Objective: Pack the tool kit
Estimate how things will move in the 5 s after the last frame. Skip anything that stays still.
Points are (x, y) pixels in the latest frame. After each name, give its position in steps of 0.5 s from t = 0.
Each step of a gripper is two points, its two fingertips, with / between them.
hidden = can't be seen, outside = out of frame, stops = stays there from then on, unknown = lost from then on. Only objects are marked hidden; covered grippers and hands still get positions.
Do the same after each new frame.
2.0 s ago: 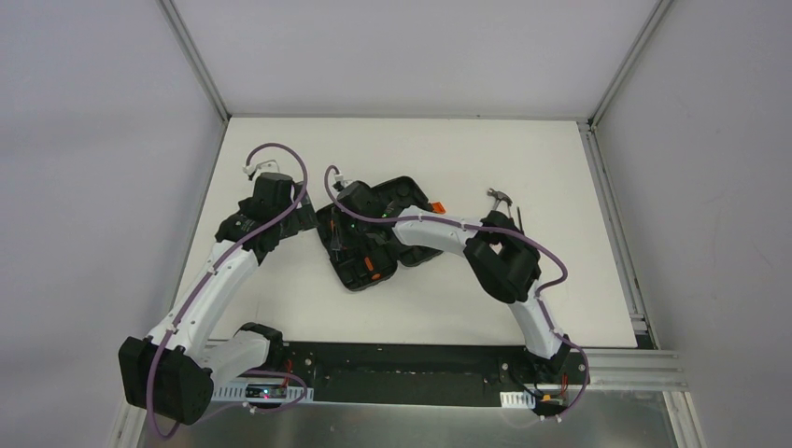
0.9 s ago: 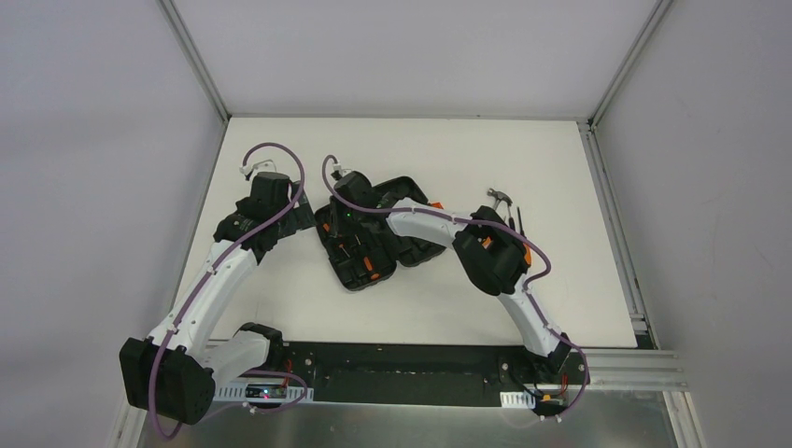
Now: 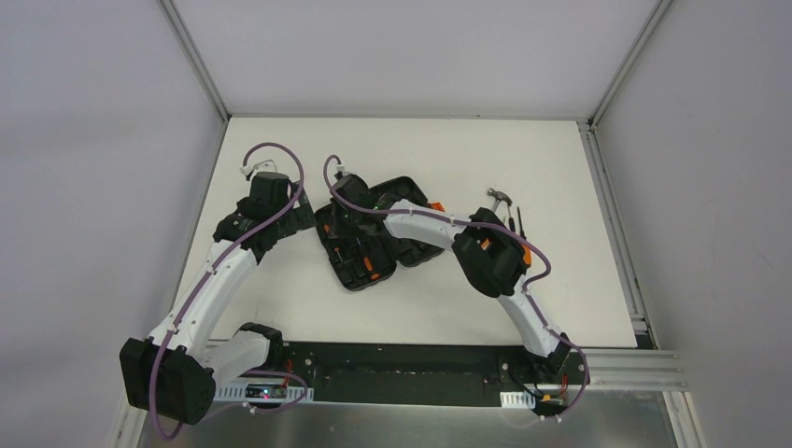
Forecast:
open black tool case: (381, 233) (381, 233) (381, 233) (384, 234) (391, 245) (396, 254) stops
small orange screwdriver: (333, 241) (333, 241) (333, 241) (338, 245) (347, 259) (354, 269) stops
long black and orange screwdriver: (361, 248) (361, 248) (361, 248) (366, 250) (376, 262) (384, 271) stops
robot's left gripper: (272, 228)/(308, 216) (277, 230)/(312, 217) (276, 231)/(310, 216) (277, 230)/(311, 216) (292, 238)/(324, 223) (314, 249)/(341, 234) (325, 255)/(346, 242) (330, 262)/(347, 251) (333, 259)/(347, 249) (334, 257)/(345, 249) (334, 259)/(342, 254)
robot's right gripper: (331, 234)/(333, 234) (329, 232)/(339, 231) (359, 237)/(374, 234) (387, 256)/(400, 253) (411, 279)/(423, 275) (372, 266)/(375, 265) (363, 275)/(364, 275) (357, 271)/(358, 271) (355, 268)/(356, 267) (352, 264)/(354, 264) (348, 263)/(350, 263)

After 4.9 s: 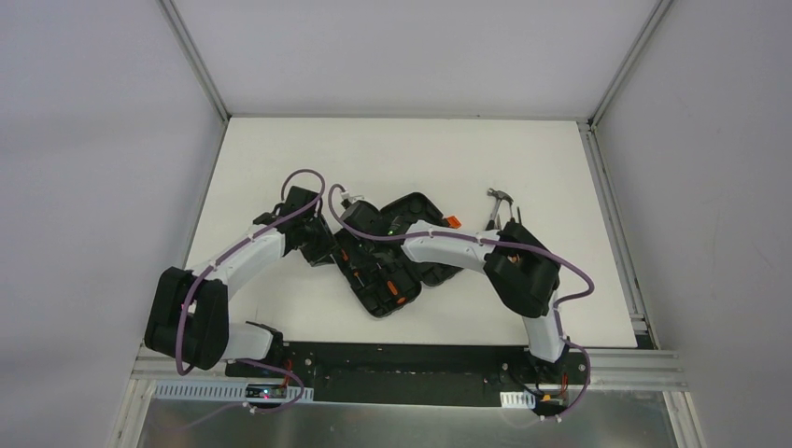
robot's left gripper: (334, 258)/(343, 253) (335, 261)/(340, 258) (336, 262)/(338, 260) (333, 260)/(338, 257) (328, 259)/(334, 255) (323, 258)/(329, 254) (304, 248)/(311, 244) stops
robot's right gripper: (349, 263)/(351, 263) (348, 263)/(349, 263) (347, 261)/(351, 260) (359, 272)/(366, 270) (366, 288)/(372, 285) (367, 291)/(371, 289) (367, 296)/(368, 295) (363, 292)/(364, 291) (360, 288)/(361, 287) (359, 284)/(360, 283) (363, 286)/(370, 282)

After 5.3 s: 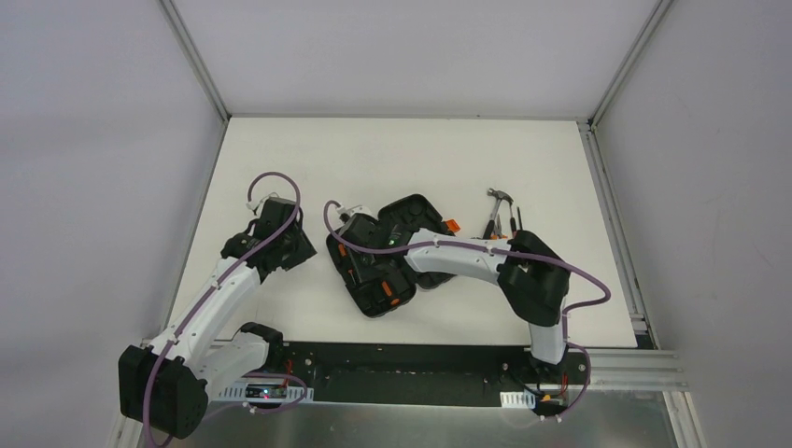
robot's left gripper: (303, 256)/(313, 250) (307, 258)/(316, 253) (308, 260)/(317, 255) (311, 259)/(320, 254) (320, 250)/(329, 244) (325, 250)/(332, 245) (329, 248)/(335, 244) (329, 245)/(338, 239) (334, 242)/(338, 239) (330, 231)/(335, 228) (338, 228)/(339, 228)
robot's right gripper: (360, 273)/(366, 270) (349, 254)/(354, 252) (344, 251)/(350, 248) (354, 253)/(360, 251) (343, 255)/(348, 254) stops

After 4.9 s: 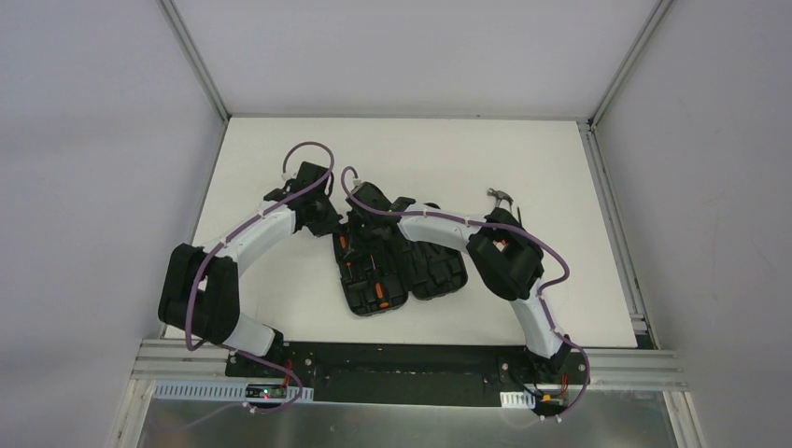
robot's left gripper: (338, 227)/(338, 226) (340, 233)/(340, 233) (343, 233)/(344, 233) (343, 234)/(344, 234) (339, 236)/(339, 236) (336, 242)/(336, 242) (335, 241)/(336, 241) (335, 238)/(336, 238) (303, 215)/(316, 208) (259, 214)/(288, 204) (251, 222)/(290, 211)
robot's right gripper: (346, 257)/(349, 257) (346, 257)/(349, 257) (346, 257)/(349, 257) (347, 257)/(349, 257) (344, 259)/(347, 259) (345, 265)/(352, 265) (349, 267)/(351, 267) (347, 268)/(349, 268) (343, 267)/(352, 266) (345, 255)/(365, 255) (444, 212)/(465, 217)

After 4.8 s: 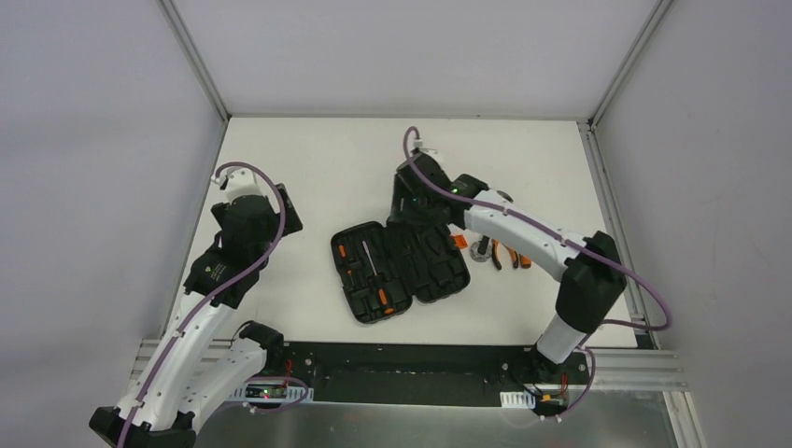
small orange screwdriver: (514, 228) (514, 228) (514, 228) (514, 227) (512, 225) (493, 213) (456, 201) (416, 196) (404, 198) (388, 219) (384, 241)
robot's left gripper: (251, 219)/(290, 207) (250, 222)/(290, 212) (249, 223)/(289, 213) (252, 224)/(291, 214) (257, 221)/(296, 214) (282, 223)/(318, 217) (340, 214)/(369, 212) (378, 216)/(401, 220) (396, 222)/(397, 223) (366, 231)/(369, 233) (364, 256)/(367, 260)
robot's right gripper: (394, 216)/(416, 218) (509, 221)/(520, 225) (513, 218)/(519, 221) (512, 224)/(516, 225) (514, 226)/(517, 227) (511, 203)/(514, 204) (449, 200)/(452, 201) (412, 195)/(414, 196) (404, 195)/(406, 196) (407, 215)/(426, 205) (413, 257)/(416, 236)

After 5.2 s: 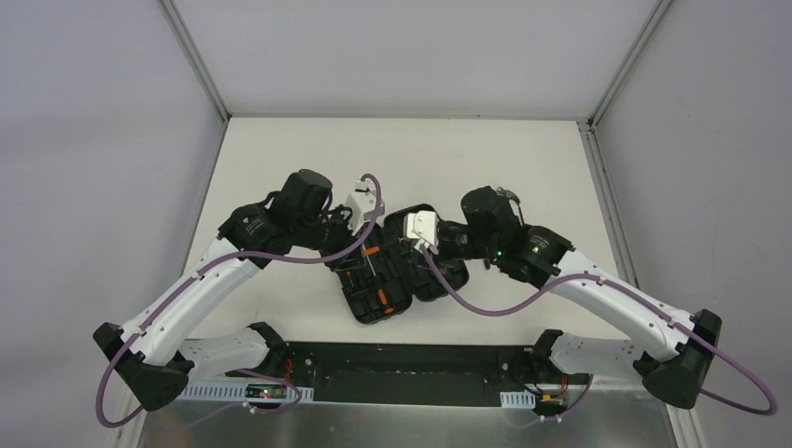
small orange screwdriver: (385, 246) (385, 252) (385, 252) (378, 247) (356, 233) (359, 250) (357, 258) stops
robot's left gripper: (364, 259)/(366, 262) (365, 262)/(367, 266) (366, 262)/(367, 266) (342, 233)/(360, 252) (251, 214)/(293, 208) (235, 220)/(277, 208) (235, 218)/(277, 206) (236, 219)/(277, 207) (238, 220)/(278, 208) (299, 230)/(324, 220) (337, 235)/(343, 232)
robot's right gripper: (408, 260)/(409, 240) (395, 258)/(393, 239) (390, 258)/(389, 249) (383, 252)/(383, 250) (359, 238)/(360, 238) (358, 255)/(359, 255) stops

